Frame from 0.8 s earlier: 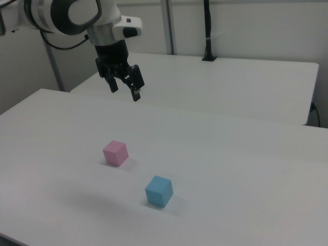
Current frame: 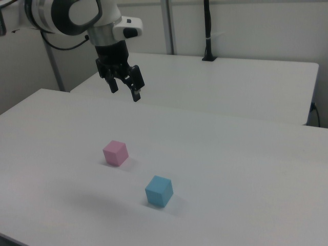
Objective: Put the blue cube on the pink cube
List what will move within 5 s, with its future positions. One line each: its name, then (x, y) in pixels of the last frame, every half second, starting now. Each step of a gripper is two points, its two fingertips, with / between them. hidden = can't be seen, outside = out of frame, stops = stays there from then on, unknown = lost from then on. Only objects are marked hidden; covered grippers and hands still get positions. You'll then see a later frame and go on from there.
blue cube: (159, 191) (159, 191) (159, 191) (159, 191) (159, 191) (154, 181) (141, 159) (128, 142) (117, 136) (114, 139) (113, 140)
gripper: (137, 100)/(117, 92) (142, 111)/(118, 108) (149, 143)/(125, 138) (160, 171)/(137, 166) (165, 187)/(142, 181) (169, 194)/(148, 189) (159, 175)/(144, 172) (129, 143)/(116, 139) (120, 138)/(108, 135) (118, 143)/(105, 139) (119, 143)/(101, 137)

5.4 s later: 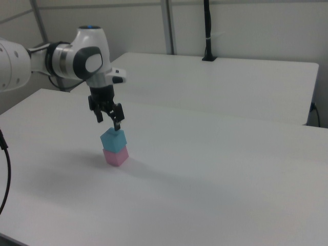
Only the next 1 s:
gripper: (118, 130)/(102, 123) (119, 108)/(104, 98) (135, 101)/(117, 94)

